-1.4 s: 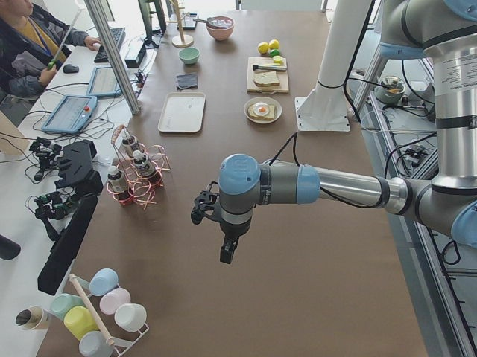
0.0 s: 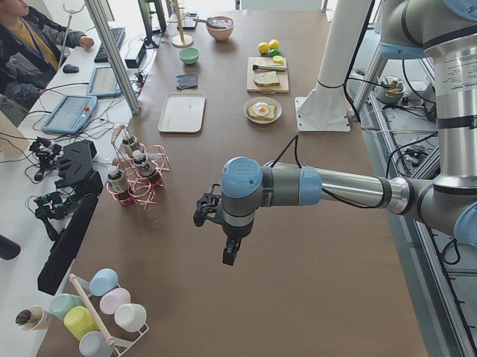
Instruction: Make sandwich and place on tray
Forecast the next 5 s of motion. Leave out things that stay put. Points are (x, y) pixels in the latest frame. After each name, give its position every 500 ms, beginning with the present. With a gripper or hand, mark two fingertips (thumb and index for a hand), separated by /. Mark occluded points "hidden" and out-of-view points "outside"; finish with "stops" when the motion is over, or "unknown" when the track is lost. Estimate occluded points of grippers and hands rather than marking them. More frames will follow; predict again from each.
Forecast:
top bread slice: (266, 79) (266, 79) (266, 79) (266, 79) (266, 79) (266, 79) (266, 79) (266, 79) (266, 79) (265, 80) (265, 89)
reacher stick with white claw: (66, 39) (63, 43) (61, 46) (61, 48) (65, 45) (69, 41) stops
hand on the right: (88, 50)/(94, 45) (87, 49)/(94, 45) (87, 49)/(94, 45) (86, 48)/(93, 45) (83, 47)/(90, 45) (80, 46)/(88, 44) stops
robot's left gripper: (231, 261)/(240, 234) (231, 261)/(240, 233) (229, 258)/(239, 231) (228, 256)/(238, 230) (227, 253)/(237, 227) stops
robot's right gripper: (240, 7)/(237, 0) (239, 8)/(237, 1) (238, 15)/(237, 9) (243, 25)/(243, 21) (252, 45)/(251, 40) (260, 64)/(259, 58) (264, 74)/(263, 68) (267, 78)/(265, 74) (266, 80)/(265, 77) (264, 77)/(264, 77) (262, 80)/(262, 80)

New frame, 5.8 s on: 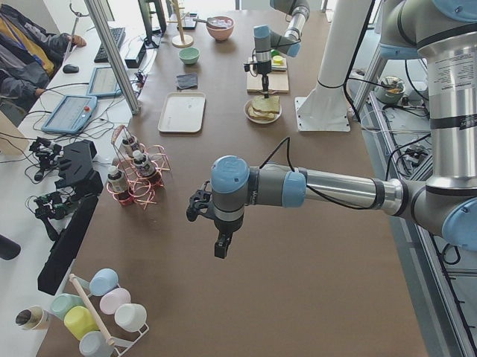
top bread slice: (266, 104) (263, 107) (263, 108) (263, 108) (263, 108) (263, 108) (263, 108) (263, 108) (263, 108) (259, 107) (245, 103)
round white plate: (262, 110) (262, 110) (262, 110) (262, 110) (262, 110) (262, 110) (262, 110) (262, 110) (262, 110) (258, 109) (244, 105)
bread slice with fried egg: (262, 111) (262, 111) (262, 111) (262, 111) (262, 111) (262, 111) (262, 111) (262, 111) (262, 111) (257, 110) (244, 107)
robot's left gripper: (223, 254)/(232, 229) (223, 254)/(232, 229) (223, 254)/(232, 228) (223, 238)/(229, 213) (228, 199)/(230, 177) (245, 159)/(246, 141) (260, 132)/(261, 118) (262, 127)/(263, 117) (263, 126)/(264, 120) (263, 124)/(264, 123) (254, 118)/(254, 117)
robot's right gripper: (267, 101)/(267, 100) (265, 103)/(265, 103) (265, 104)/(266, 103) (262, 100)/(263, 96) (250, 85)/(252, 81) (242, 69)/(243, 66) (242, 61)/(242, 57) (245, 58)/(244, 53) stops

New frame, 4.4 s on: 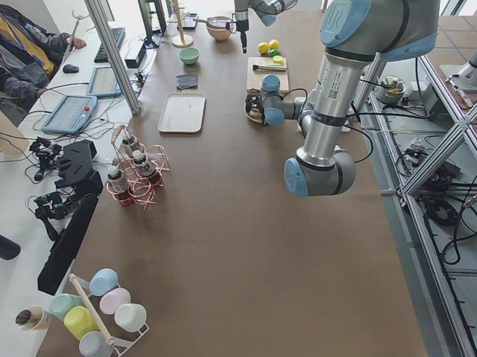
top bread slice: (263, 108) (249, 104) (235, 101) (218, 99) (196, 102) (178, 104) stops
round white plate: (262, 110) (249, 106) (235, 103) (218, 101) (196, 105) (178, 107) stops
bread slice with fried egg: (262, 111) (248, 108) (234, 104) (218, 103) (195, 106) (178, 108) stops
robot's left gripper: (263, 125)/(264, 123) (260, 120)/(260, 120) (235, 114)/(235, 113) (201, 113)/(201, 112) (184, 117)/(184, 116) (180, 120)/(180, 119) (181, 123)/(181, 118) (183, 128)/(183, 117) (190, 144)/(194, 130) (194, 188)/(205, 171) (210, 231)/(221, 209)
robot's right gripper: (246, 56)/(245, 52) (246, 56)/(245, 51) (246, 55)/(245, 50) (246, 54)/(246, 50) (247, 54)/(245, 50) (246, 54)/(245, 50) (246, 54)/(244, 50) (243, 50)/(242, 46) (242, 40)/(240, 34) (244, 25)/(241, 19) (245, 18)/(243, 12)

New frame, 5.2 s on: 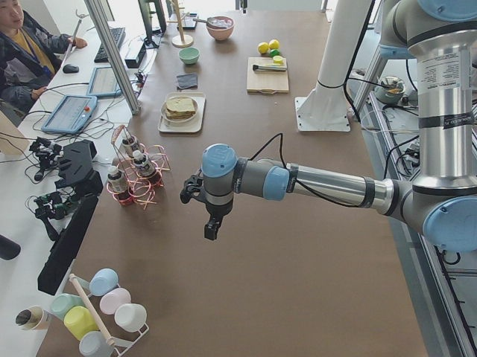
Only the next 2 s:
hand on the right: (79, 48)/(87, 45) (79, 47)/(87, 44) (81, 46)/(90, 43) (86, 47)/(95, 43) (91, 47)/(100, 42)

